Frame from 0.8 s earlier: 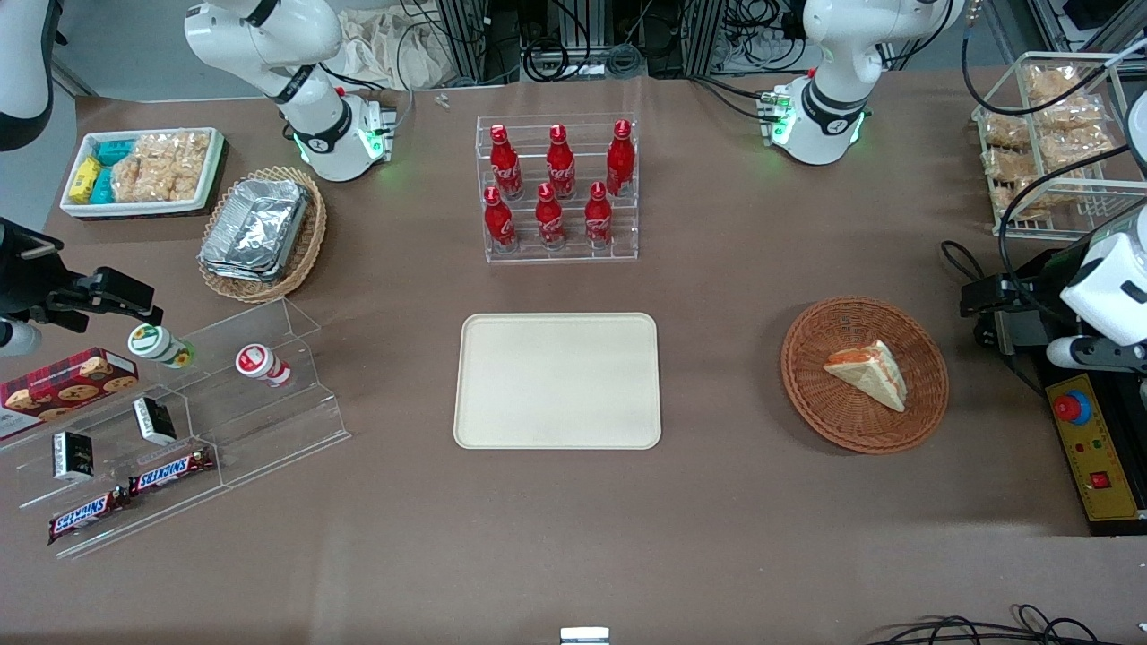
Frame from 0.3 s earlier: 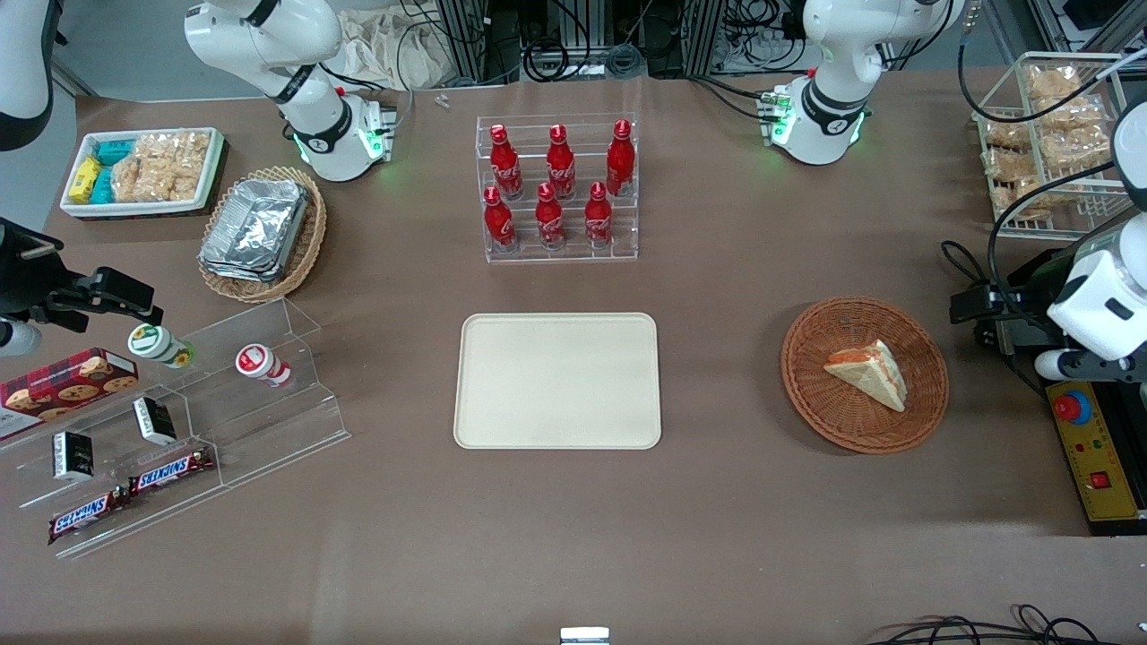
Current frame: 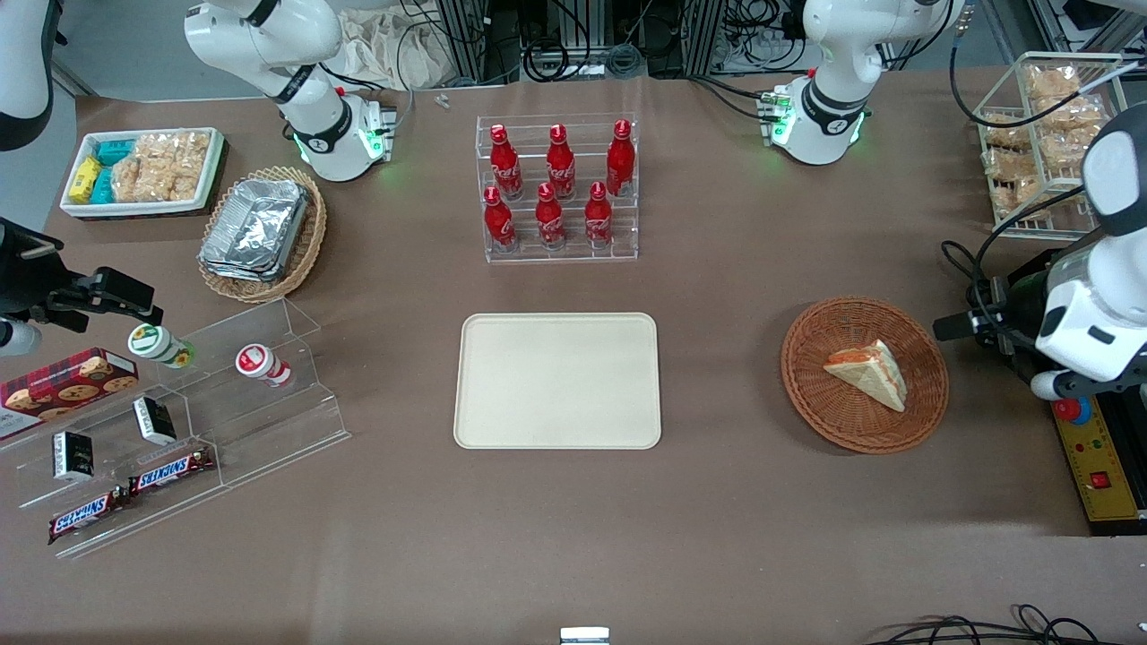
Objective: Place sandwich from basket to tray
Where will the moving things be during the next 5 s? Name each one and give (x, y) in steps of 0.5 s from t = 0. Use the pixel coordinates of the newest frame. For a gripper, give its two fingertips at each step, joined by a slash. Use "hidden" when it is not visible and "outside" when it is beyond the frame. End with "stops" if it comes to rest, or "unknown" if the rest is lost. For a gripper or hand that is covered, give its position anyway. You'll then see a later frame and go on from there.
triangular sandwich: (869, 373) (869, 373) (869, 373) (869, 373) (874, 373) (887, 373) (898, 370) (885, 352) (740, 362) hidden hidden
gripper: (940, 344)/(1000, 329) (905, 376)/(946, 345) (882, 383)/(912, 347) (871, 381)/(900, 346) (864, 384)/(886, 356) (870, 386)/(879, 373) (907, 370)/(915, 362) (874, 343)/(887, 338) (713, 349)/(726, 348) (637, 372)/(648, 372) (627, 382)/(638, 383)

